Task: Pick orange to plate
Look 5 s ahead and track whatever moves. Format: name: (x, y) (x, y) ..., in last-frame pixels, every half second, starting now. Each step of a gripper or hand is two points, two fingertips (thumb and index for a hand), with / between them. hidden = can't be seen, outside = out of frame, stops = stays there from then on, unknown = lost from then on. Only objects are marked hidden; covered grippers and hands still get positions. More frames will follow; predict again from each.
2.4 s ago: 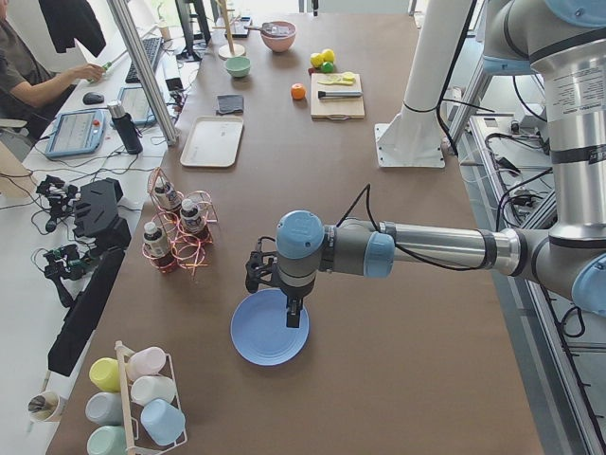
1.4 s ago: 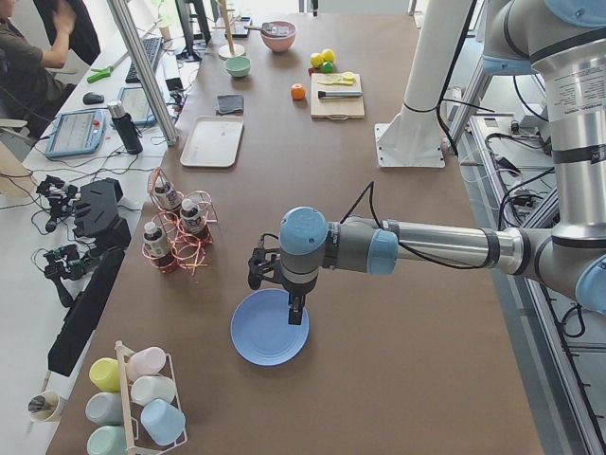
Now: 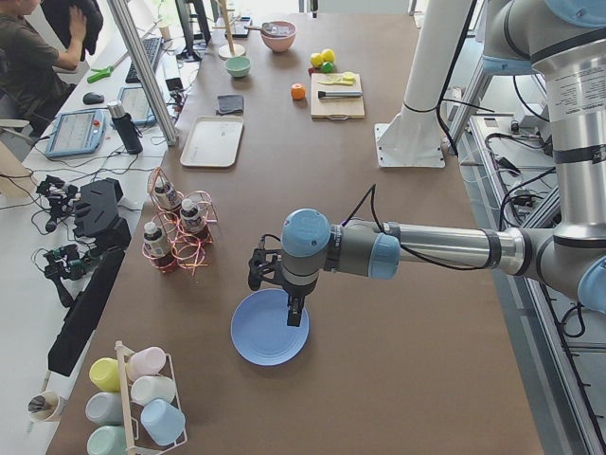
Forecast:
blue plate: (270, 327) (270, 327) (270, 327) (270, 327) (270, 327) (270, 327) (270, 327) (269, 323) (260, 283) (261, 224) (274, 182)
human hand on the left: (81, 15)/(74, 7) (89, 31)/(94, 35) (92, 29)/(99, 36) (93, 25)/(97, 30) (95, 29)/(99, 32) (91, 33)/(93, 34) (80, 41)/(76, 39) (88, 58)/(94, 58) (79, 45)/(91, 40) (80, 33)/(91, 31) (81, 25)/(90, 25)
robot's left gripper: (294, 319)/(298, 285) (291, 335)/(296, 300) (277, 370)/(283, 335) (267, 378)/(273, 343) (263, 378)/(269, 345) (266, 375)/(271, 343) (270, 372)/(274, 346) (272, 368)/(274, 354) (261, 329)/(262, 327) (265, 236)/(264, 235) (291, 184)/(291, 183)
robot's right gripper: (316, 21)/(314, 15) (316, 23)/(313, 16) (317, 26)/(313, 20) (317, 28)/(314, 22) (317, 29)/(314, 23) (317, 31)/(314, 25) (317, 31)/(313, 25) (317, 31)/(313, 25) (314, 31)/(310, 25) (297, 43)/(294, 37) (290, 68)/(288, 61)

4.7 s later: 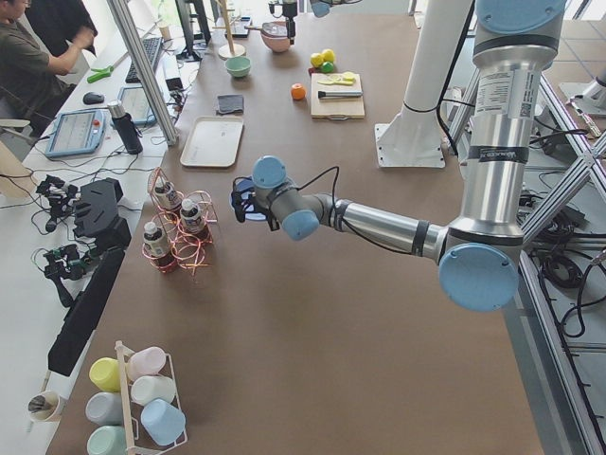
blue plate: (262, 197) (282, 171) (301, 147) (307, 141) (311, 140) stops
orange: (298, 91) (298, 91) (298, 91) (298, 91) (298, 91) (298, 91) (303, 99) (309, 111) (315, 122) (315, 130) (314, 133)
human hand on the left: (82, 28)/(92, 29) (81, 24)/(88, 22) (79, 19)/(85, 15) (74, 22)/(82, 20) (82, 26)/(82, 21) (83, 28)/(90, 27) (77, 33)/(87, 33) (69, 40)/(79, 38) (61, 46)/(71, 43) (49, 25)/(52, 17) outside
robot's left gripper: (277, 210)/(277, 209) (299, 173)/(299, 172) (311, 165)/(310, 164) (316, 160)/(316, 159) (319, 159)/(319, 158) (321, 162)/(317, 151) (320, 165)/(315, 147) (315, 162)/(309, 143) (298, 179)/(295, 160) stops
robot's right gripper: (292, 52)/(289, 46) (292, 77)/(290, 70) (298, 90)/(296, 82) (299, 92)/(297, 83) (300, 93)/(298, 84) (302, 97)/(300, 87) (301, 98)/(300, 90) (301, 99)/(300, 93) (317, 128)/(317, 120) (317, 140)/(317, 132) (316, 142)/(316, 133)

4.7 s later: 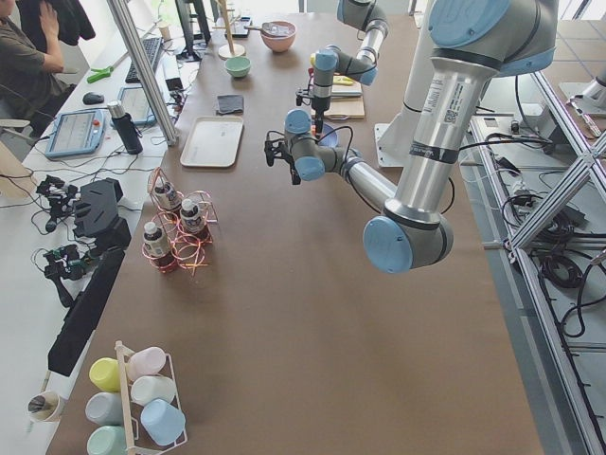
black garment: (57, 17) (65, 20) (74, 23) (80, 25) (79, 29) (73, 36) (68, 43) (72, 42) (91, 27) (110, 18) (127, 15)
human hand on the left: (44, 12)/(44, 2) outside outside outside outside outside outside outside outside (91, 23)/(97, 26) (84, 56)/(91, 60)
robot's left gripper: (295, 184)/(292, 164) (294, 181)/(292, 161) (285, 182)/(284, 160) (271, 233)/(276, 208) (280, 303)/(287, 273) (285, 328)/(291, 295) (287, 319)/(292, 285) (283, 326)/(289, 291) (283, 330)/(288, 295) stops
robot's right gripper: (316, 141)/(317, 133) (316, 142)/(316, 131) (306, 113)/(306, 103) (298, 72)/(297, 64) (307, 42)/(303, 33) (313, 29)/(310, 20) (317, 24)/(314, 16) stops

